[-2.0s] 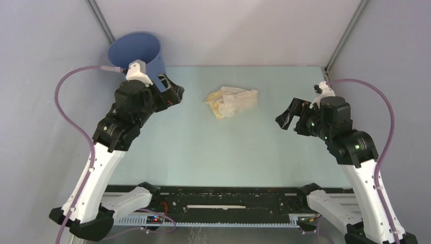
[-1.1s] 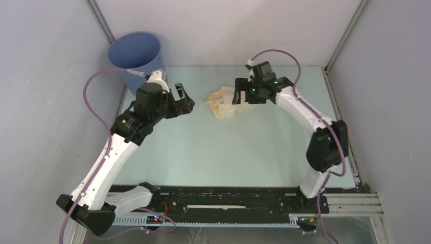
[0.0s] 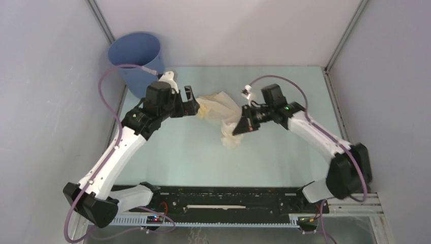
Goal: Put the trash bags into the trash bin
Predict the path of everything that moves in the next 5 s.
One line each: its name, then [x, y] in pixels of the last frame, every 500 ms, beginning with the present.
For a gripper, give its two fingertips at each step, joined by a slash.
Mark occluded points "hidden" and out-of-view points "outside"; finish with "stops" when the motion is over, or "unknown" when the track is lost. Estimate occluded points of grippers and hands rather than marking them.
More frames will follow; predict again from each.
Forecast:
translucent trash bag with yellow rim: [224, 116] [238, 123] [241, 126] [241, 126] [234, 125] [222, 123] [210, 121] [218, 139] [218, 140] [217, 137] [215, 130]
robot's left gripper: [180, 108]/[199, 106] [191, 122]/[206, 115] [206, 117]/[219, 109] [217, 113]/[217, 113] [190, 92]/[190, 92] [204, 92]/[204, 92] [198, 72]/[198, 72] [199, 76]/[200, 76] [173, 121]/[186, 110] [176, 127]/[179, 123] [186, 106]/[186, 106]
robot's right gripper: [234, 133]/[234, 133] [254, 141]/[254, 141] [258, 145]/[258, 145] [260, 146]/[260, 146] [269, 138]/[273, 139] [268, 118]/[282, 118] [238, 129]/[249, 129] [227, 96]/[241, 97] [247, 137]/[262, 138] [254, 139]/[267, 143] [249, 107]/[263, 111]

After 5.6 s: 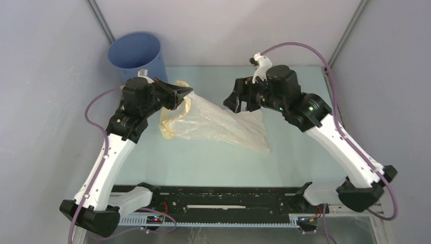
translucent trash bag with yellow rim: [213, 121] [212, 124] [213, 124] [224, 122] [239, 114] [248, 111] [245, 108] [232, 90] [225, 95] [219, 100] [223, 97]
robot's left gripper: [192, 89]/[192, 89] [197, 84]/[197, 84] [201, 85]/[201, 85] [183, 89]/[188, 72] [185, 119]/[197, 108] [194, 126]/[204, 118] [203, 118]/[203, 118] [187, 30]/[187, 30] [187, 102]/[187, 102] [194, 77]/[194, 77] [188, 106]/[188, 106]
robot's right gripper: [224, 103]/[240, 98] [191, 116]/[204, 111] [190, 104]/[201, 102] [212, 100]/[212, 100] [250, 86]/[250, 86] [256, 95]/[256, 95] [258, 100]/[258, 100] [258, 36]/[258, 36] [244, 105]/[244, 105] [248, 97]/[248, 97] [258, 119]/[258, 119]

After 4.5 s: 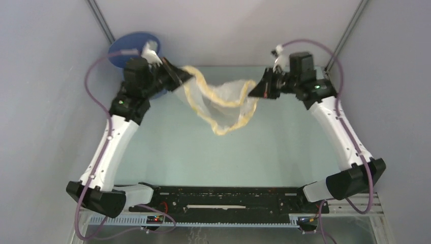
translucent trash bag with yellow rim: [219, 100] [223, 97] [227, 106] [228, 114] [229, 117] [230, 118] [231, 119] [234, 117] [236, 117] [233, 117] [232, 115]
robot's left gripper: [193, 75]/[193, 75] [188, 108]/[188, 108] [176, 110]/[187, 103] [170, 113]/[186, 112] [230, 130]/[243, 142] [231, 123]/[244, 133] [229, 119]/[229, 119] [227, 89]/[227, 89] [232, 91]/[232, 91] [237, 90]/[237, 90] [243, 87]/[243, 87]
robot's right gripper: [248, 96]/[248, 96] [258, 120]/[258, 120] [257, 110]/[257, 110] [255, 106]/[255, 106] [254, 107]/[254, 107] [254, 106]/[254, 106] [256, 107]/[256, 107] [256, 119]/[271, 119] [257, 126]/[274, 124] [242, 125]/[257, 119] [229, 122]/[248, 116]

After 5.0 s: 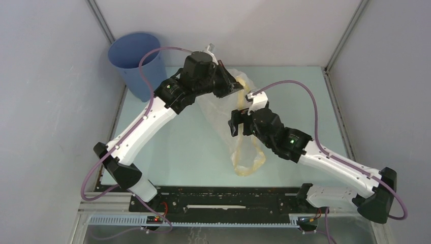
translucent trash bag with yellow rim: [232, 115] [245, 115] [259, 114] [269, 113] [270, 113] [272, 112] [271, 110] [289, 104] [309, 92] [317, 85] [274, 75]
blue trash bin: [139, 65] [139, 65] [139, 65] [138, 66] [136, 66] [134, 67] [156, 81] [184, 97] [200, 108] [207, 110] [207, 111]
robot's left gripper: [244, 86]/[244, 86] [230, 84]/[244, 75] [155, 66]/[176, 58] [146, 48]/[165, 43] [149, 52]/[163, 50] [158, 52]/[159, 52] [181, 67]/[181, 67] [216, 93]/[216, 93] [230, 107]/[230, 107] [232, 103]/[248, 107] [170, 84]/[189, 84]
robot's right gripper: [230, 122]/[249, 116] [246, 116]/[246, 116] [274, 112]/[274, 112] [280, 114]/[280, 114] [278, 110]/[278, 110] [280, 110]/[280, 110] [283, 111]/[283, 111] [303, 102]/[303, 102] [317, 90]/[317, 90] [314, 70]/[314, 70] [271, 29]/[271, 29]

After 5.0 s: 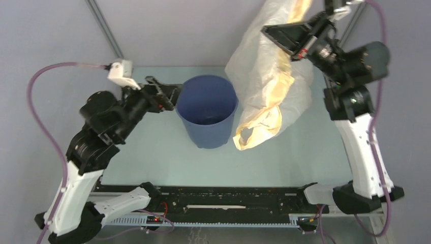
translucent trash bag with yellow rim: [271, 74] [216, 71] [201, 87] [228, 90] [239, 85] [244, 93] [246, 93] [241, 95] [234, 93] [226, 85] [223, 86]
robot's left gripper: [165, 84]/[184, 84] [146, 81]/[167, 77] [143, 69]/[165, 64] [151, 62]/[174, 57] [171, 57]/[193, 54] [197, 85]/[213, 82] [198, 107]/[215, 105] [182, 77]/[201, 74] [202, 100]/[215, 97] [195, 100]/[209, 103] [217, 109]/[221, 110]
robot's right gripper: [263, 28]/[263, 28] [225, 13]/[225, 13] [258, 54]/[258, 54] [268, 49]/[268, 49] [275, 47]/[275, 47] [280, 53]/[280, 53] [251, 63]/[251, 63] [231, 67]/[231, 67] [212, 67]/[212, 67] [208, 57]/[208, 57] [207, 57]/[207, 57]

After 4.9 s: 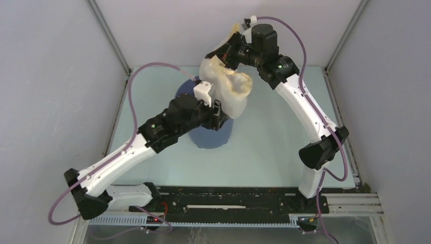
translucent trash bag with yellow rim: [224, 85] [217, 91] [213, 92] [212, 94] [222, 93] [228, 94] [228, 96] [225, 95] [222, 93] [219, 92] [217, 91]
blue trash bin: [207, 111] [207, 111] [208, 111] [211, 111] [221, 111] stops
robot's left gripper: [217, 111]/[228, 115] [196, 113]/[207, 114] [168, 113]/[188, 114] [181, 111]/[189, 106] [187, 118]/[200, 111] [184, 76]/[196, 73] [203, 94]/[219, 97] [200, 97]/[200, 97] [196, 102]/[196, 102] [196, 97]/[196, 97] [191, 99]/[191, 99]
robot's right gripper: [207, 57]/[207, 57] [203, 69]/[203, 69] [203, 79]/[203, 79] [191, 94]/[191, 94] [209, 86]/[209, 86] [208, 85]/[208, 85] [208, 84]/[208, 84] [206, 81]/[221, 79] [215, 96]/[232, 87] [209, 102]/[223, 91] [219, 92]/[219, 92]

